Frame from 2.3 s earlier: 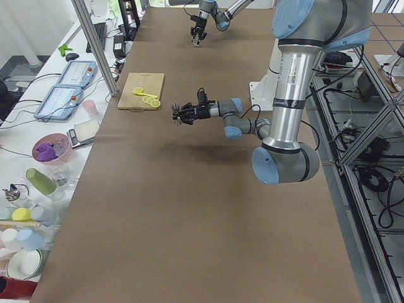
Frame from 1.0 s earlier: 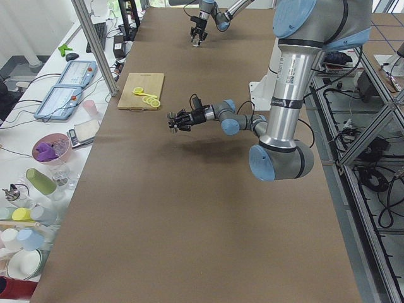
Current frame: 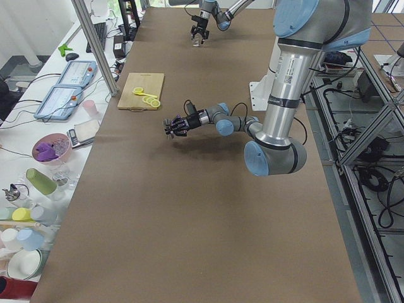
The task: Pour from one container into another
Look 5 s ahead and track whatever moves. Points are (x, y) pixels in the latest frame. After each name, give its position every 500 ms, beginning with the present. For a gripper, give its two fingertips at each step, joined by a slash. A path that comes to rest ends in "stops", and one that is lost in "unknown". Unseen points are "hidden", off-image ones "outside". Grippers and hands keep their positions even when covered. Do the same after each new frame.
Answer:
robot's left gripper: (166, 134)/(165, 131) (166, 135)/(165, 133) (167, 137)/(166, 134) (168, 137)/(168, 134) (169, 137)/(168, 134) (169, 138)/(168, 133) (172, 140)/(169, 128) (172, 136)/(168, 124) (170, 132)/(167, 120) (171, 127)/(168, 115) (174, 118)/(171, 108)
robot's right gripper: (202, 44)/(194, 40) (204, 39)/(196, 36) (206, 34)/(198, 32) (210, 30)/(204, 27) (215, 26)/(212, 23) (217, 21)/(216, 16) (214, 17)/(216, 11) (214, 13)/(216, 8) (213, 8)/(215, 3) (215, 4)/outside (215, 3)/outside

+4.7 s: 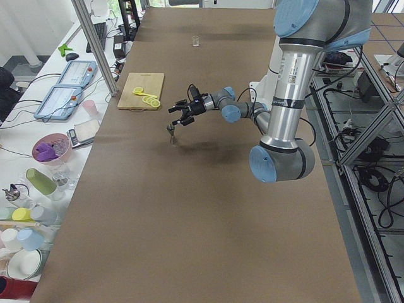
robot's left gripper: (172, 124)/(169, 113) (176, 116)/(172, 106) (177, 109)/(175, 102) (181, 104)/(184, 100) (186, 101)/(194, 97) (177, 100)/(188, 96) (161, 107)/(175, 102) (153, 138)/(168, 128) (172, 180)/(182, 163) (194, 213)/(201, 191) (202, 229)/(207, 206)

